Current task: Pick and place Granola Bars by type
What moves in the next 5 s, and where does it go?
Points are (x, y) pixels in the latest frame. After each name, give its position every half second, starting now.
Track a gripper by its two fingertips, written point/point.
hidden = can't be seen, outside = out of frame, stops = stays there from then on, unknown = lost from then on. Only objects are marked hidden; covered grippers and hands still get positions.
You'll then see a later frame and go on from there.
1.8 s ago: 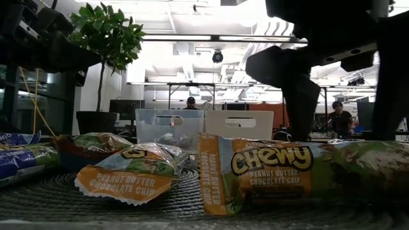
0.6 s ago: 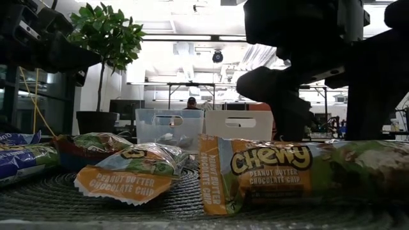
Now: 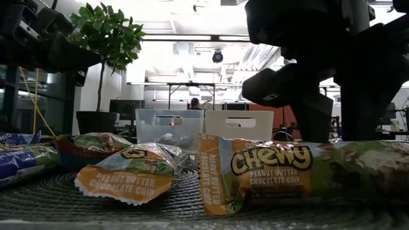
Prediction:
orange and green granola bar: hidden hidden (311, 127) hidden hidden hidden hidden hidden (161, 70) (175, 90) (185, 105)
robot's right gripper: (351, 163)/(323, 164) (346, 163)/(329, 164) (338, 153)/(324, 155) (229, 24)/(226, 30) outside outside outside (168, 14)/(170, 17) (160, 66)/(162, 67) (176, 88)/(178, 90) (182, 102)/(185, 103)

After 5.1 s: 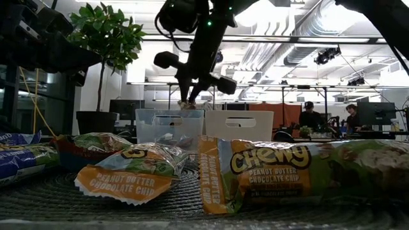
orange and green granola bar: (187, 107) (180, 134) (179, 140) stops
robot's right gripper: (184, 105)/(186, 106) (183, 109)/(190, 112) (178, 108)/(189, 113) (171, 84)/(182, 88) (173, 6)/(181, 16) outside outside outside outside outside outside/(339, 91)

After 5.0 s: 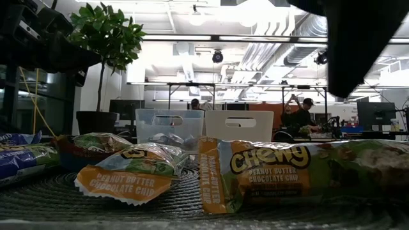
orange and green granola bar: (305, 174) (305, 174) (297, 175) (289, 176) (290, 176) (308, 174) hidden hidden hidden hidden hidden
orange and green granola bar: (133, 172) (133, 172) (122, 172) (112, 172) (112, 174) (133, 174) (136, 173) stops
red and green granola bar: (98, 152) (98, 152) (91, 152) (86, 152) (86, 152) (107, 153) (110, 154) stops
robot's right gripper: outside/(339, 91) (359, 114)/(292, 113) outside/(291, 199) outside/(278, 204) outside/(298, 217) (332, 205)/(314, 197) (277, 80)/(270, 96) outside outside outside outside

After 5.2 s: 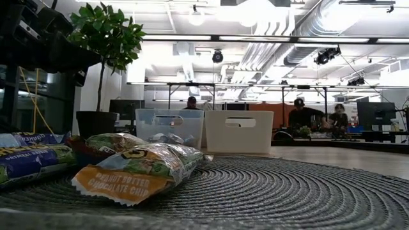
orange and green granola bar: hidden hidden (179, 38) (194, 86) (184, 101) (180, 107) (180, 109) (176, 120) (170, 135) stops
robot's right gripper: outside outside (177, 36)/(181, 41) (191, 84)/(195, 89) (176, 99)/(180, 104) (174, 104)/(178, 109) (172, 103)/(178, 110) (167, 98)/(179, 113) (168, 75)/(179, 89) outside outside

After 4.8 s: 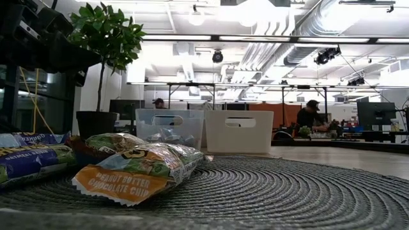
orange and green granola bar: (139, 172) (139, 172) (139, 172) (139, 172) (139, 172) (139, 172) (148, 173) (152, 172) (150, 170) (147, 158) (127, 64)
robot's right gripper: outside outside outside outside (214, 67)/(150, 44) (185, 120)/(124, 98) (224, 183)/(163, 164) (208, 180)/(156, 163) (195, 176)/(167, 166) (191, 173)/(171, 166) (124, 70)/(116, 73)

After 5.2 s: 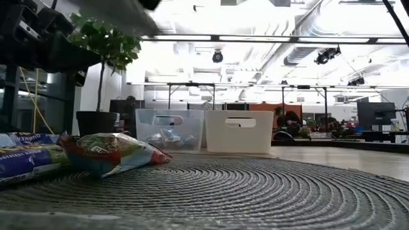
orange and green granola bar: (115, 11) hidden hidden hidden hidden hidden (168, 86) (167, 114) (166, 130) stops
robot's right gripper: outside outside outside outside outside (158, 37)/(163, 41) (167, 98)/(173, 101) (159, 107)/(171, 113) (148, 66)/(163, 75) (145, 18)/(158, 35) (182, 40)/(202, 52)

